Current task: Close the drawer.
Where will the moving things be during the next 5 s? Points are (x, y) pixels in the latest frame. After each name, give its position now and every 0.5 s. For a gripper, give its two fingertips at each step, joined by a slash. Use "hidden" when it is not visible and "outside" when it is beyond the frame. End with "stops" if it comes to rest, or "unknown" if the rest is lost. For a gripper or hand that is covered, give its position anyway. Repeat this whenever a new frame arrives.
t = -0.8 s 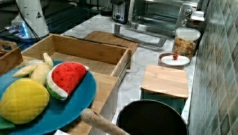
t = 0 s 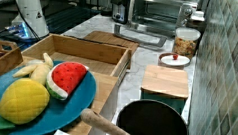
wooden drawer: (79, 59) (79, 59) (79, 59) (79, 59) (79, 59) (77, 60) (75, 62) hidden hidden hidden hidden
robot gripper: outside outside (122, 14)/(123, 15) (117, 29)/(119, 30) (106, 42)/(108, 42) (100, 44)/(103, 45) (95, 47)/(98, 47) (87, 53)/(90, 54) (78, 62)/(81, 63) (71, 69)/(74, 70) (71, 69)/(75, 69)

